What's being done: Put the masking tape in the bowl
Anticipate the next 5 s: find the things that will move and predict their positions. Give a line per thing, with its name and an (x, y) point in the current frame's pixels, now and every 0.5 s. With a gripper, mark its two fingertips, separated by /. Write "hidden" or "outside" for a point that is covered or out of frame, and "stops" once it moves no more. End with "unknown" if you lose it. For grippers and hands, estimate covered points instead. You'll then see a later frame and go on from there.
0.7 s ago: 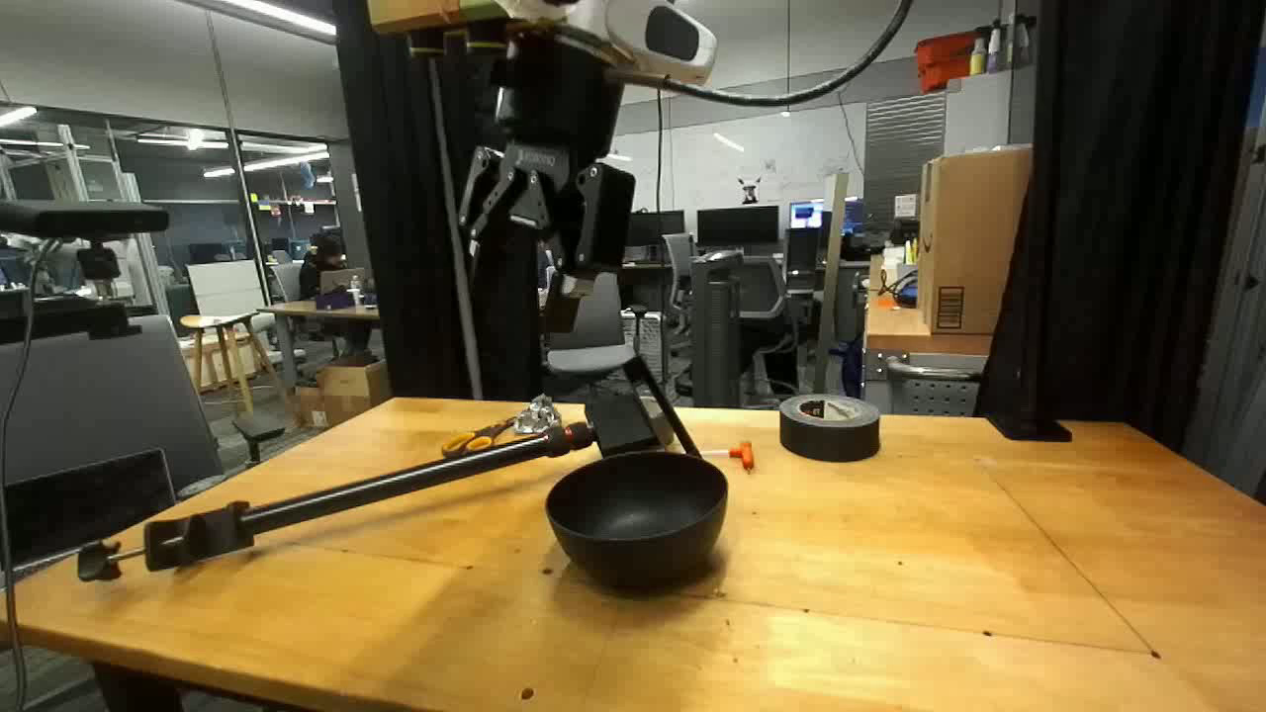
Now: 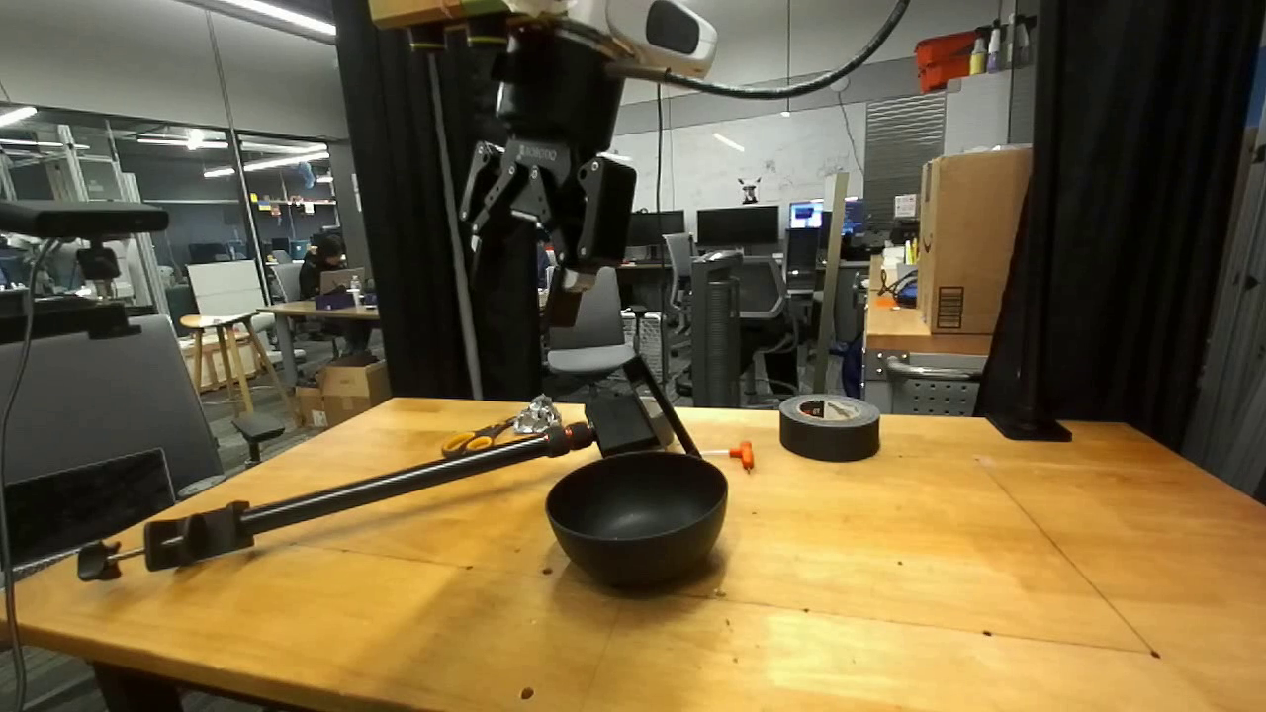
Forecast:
gripper: (560, 324)/(491, 293) (530, 313)/(467, 290) (495, 285)/(438, 280) (510, 284)/(458, 287) (490, 285)/(452, 292) (513, 293)/(480, 301) (519, 320)/(487, 329) (581, 345)/(550, 351) (624, 364)/(594, 366) (586, 357)/(559, 357) (581, 388)/(554, 386)

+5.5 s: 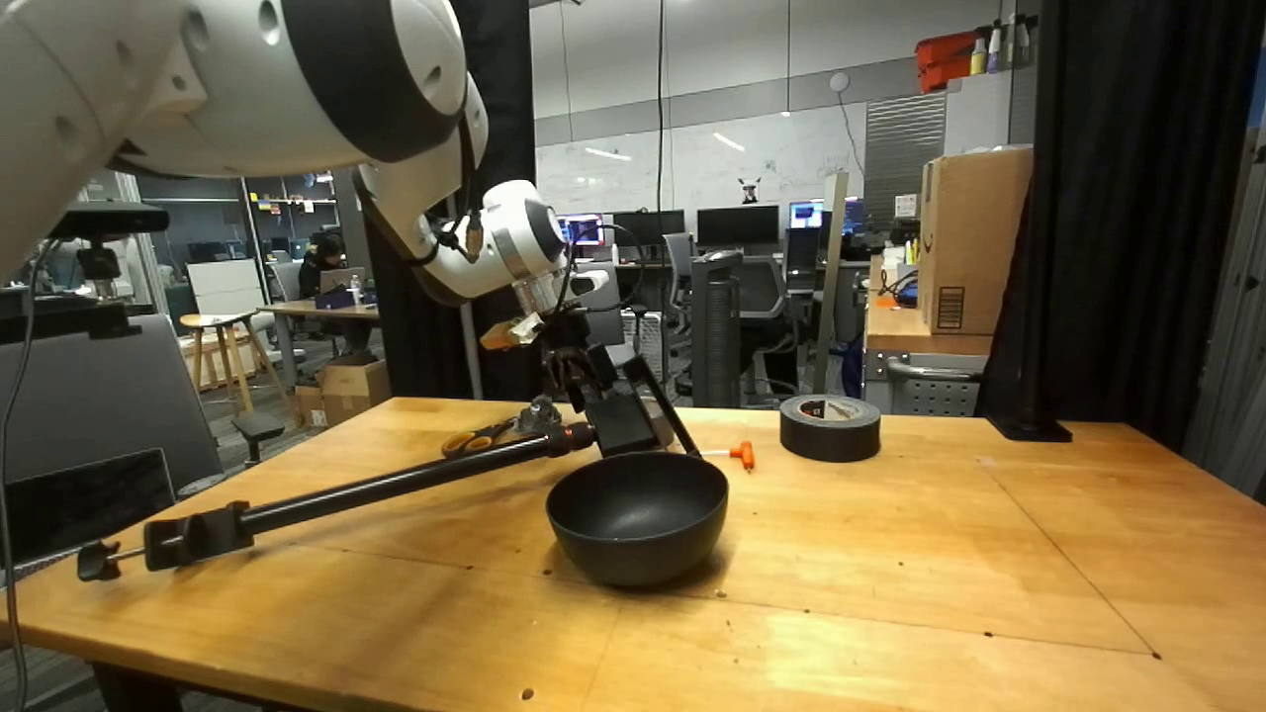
gray tape roll: (641, 423) (641, 423) (641, 423) (641, 423) (640, 422) (636, 405) (630, 345) (647, 306) (682, 350) (662, 400) (624, 426)
gripper: (612, 410)/(583, 409) (639, 410)/(607, 410) (641, 412)/(608, 413) (628, 428)/(598, 425) (626, 432)/(615, 431) (623, 419)/(617, 419) (610, 341)/(604, 341) (633, 295)/(627, 294) (675, 358)/(669, 356) (646, 399)/(640, 395) (615, 412)/(607, 404)

